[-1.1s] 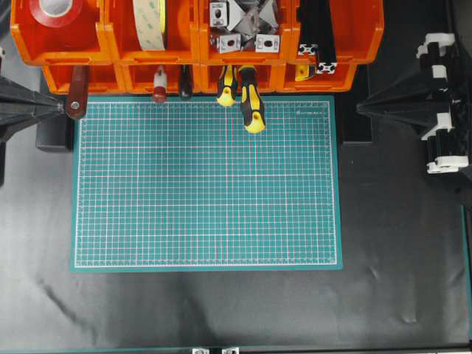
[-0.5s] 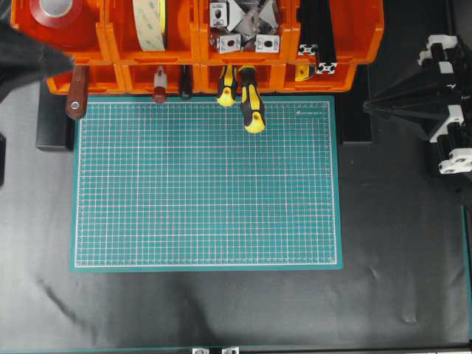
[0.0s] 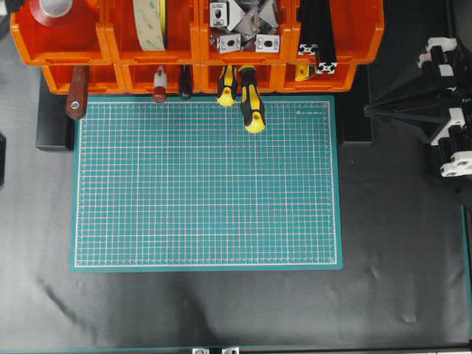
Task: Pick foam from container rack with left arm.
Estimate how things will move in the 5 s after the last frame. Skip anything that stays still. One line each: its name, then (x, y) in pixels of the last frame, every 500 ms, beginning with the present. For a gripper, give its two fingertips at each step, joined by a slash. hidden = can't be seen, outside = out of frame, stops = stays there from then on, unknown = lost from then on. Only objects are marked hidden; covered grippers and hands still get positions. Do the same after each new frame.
foam tape roll: (150, 10) (150, 10) (153, 10) (161, 59) (173, 138) (185, 216) (215, 248) (227, 216) (224, 210) (220, 208) (220, 209)
left gripper: outside (143, 1)/(144, 11) (166, 0)/(168, 7) (177, 55)/(179, 64) (173, 143)/(175, 161) (169, 232)/(170, 257) (197, 264)/(200, 288) (215, 231)/(220, 251) (213, 224)/(219, 244) (211, 222)/(216, 240) (215, 214)/(219, 248)
right gripper: (364, 108)/(364, 113) (365, 111)/(365, 116) (366, 112)/(366, 117) (367, 113)/(367, 118) (369, 113)/(369, 118) (370, 113)/(370, 118) (375, 114)/(375, 119) (379, 117)/(379, 122) stops

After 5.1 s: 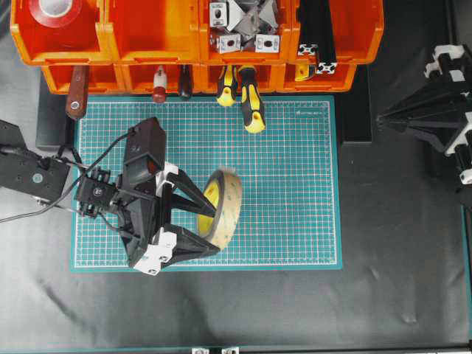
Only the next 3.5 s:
foam tape roll: (220, 209) (214, 220) (249, 213) (251, 214) (253, 216) stops
left gripper: (216, 212)/(220, 250) (214, 212)/(219, 250) (205, 209)/(214, 246) (174, 206)/(175, 247) (142, 204)/(136, 247) (115, 199)/(102, 244) (104, 185)/(91, 230) (93, 171)/(79, 216)

